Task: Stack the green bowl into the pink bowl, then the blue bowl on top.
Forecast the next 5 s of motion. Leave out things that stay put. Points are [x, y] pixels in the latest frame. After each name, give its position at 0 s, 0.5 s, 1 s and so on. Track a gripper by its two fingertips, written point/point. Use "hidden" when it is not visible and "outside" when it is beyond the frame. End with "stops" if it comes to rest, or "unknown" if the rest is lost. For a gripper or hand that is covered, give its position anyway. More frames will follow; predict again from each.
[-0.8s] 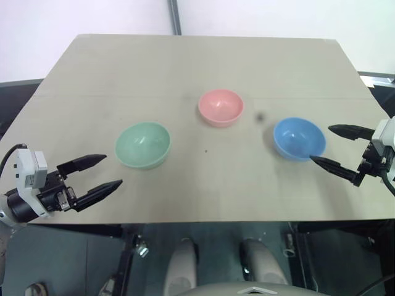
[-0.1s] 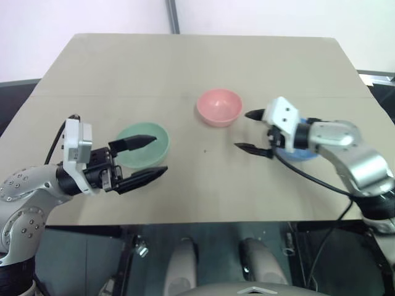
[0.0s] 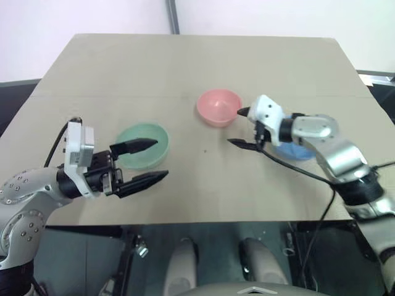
pink bowl: [220, 108] [219, 118] [217, 129] [214, 141] [212, 146] stops
green bowl: [143, 146] [143, 146] [143, 146] [143, 146] [143, 146] [139, 147] [147, 126] [188, 124] [211, 138] stops
blue bowl: [299, 139] [299, 139] [299, 139] [299, 139] [299, 139] [299, 139] [299, 139] [299, 139] [299, 139] [301, 135] [260, 112]
left gripper: [158, 141]/[169, 171] [151, 142]/[165, 170] [144, 143]/[162, 168] [141, 146]/[160, 170] [137, 146]/[154, 172] [139, 157]/[149, 171] [151, 147]/[156, 153] [187, 134]/[187, 149] [187, 118]/[189, 142] [173, 137]/[178, 166] [167, 144]/[173, 171]
right gripper: [236, 112]/[227, 140] [226, 127]/[220, 147] [216, 142]/[213, 153] [209, 136]/[206, 158] [226, 131]/[223, 163] [249, 132]/[244, 164] [262, 130]/[254, 161] [274, 131]/[263, 160] [287, 132]/[274, 155] [290, 141]/[280, 150] [254, 128]/[244, 137]

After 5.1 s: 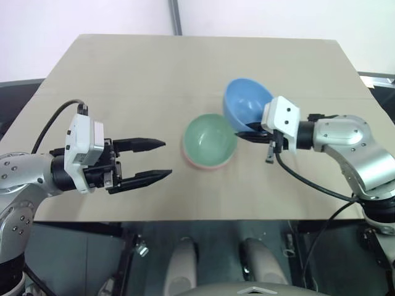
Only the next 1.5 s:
blue bowl: [249, 107] [217, 118] [211, 141] [211, 141]
left gripper: [166, 144]/[172, 171] [157, 150]/[165, 176] [155, 152]/[165, 178] [136, 155]/[149, 173]
right gripper: [245, 125]/[235, 134] [215, 134]/[207, 144] [202, 134]/[201, 163] [263, 133]/[255, 158]

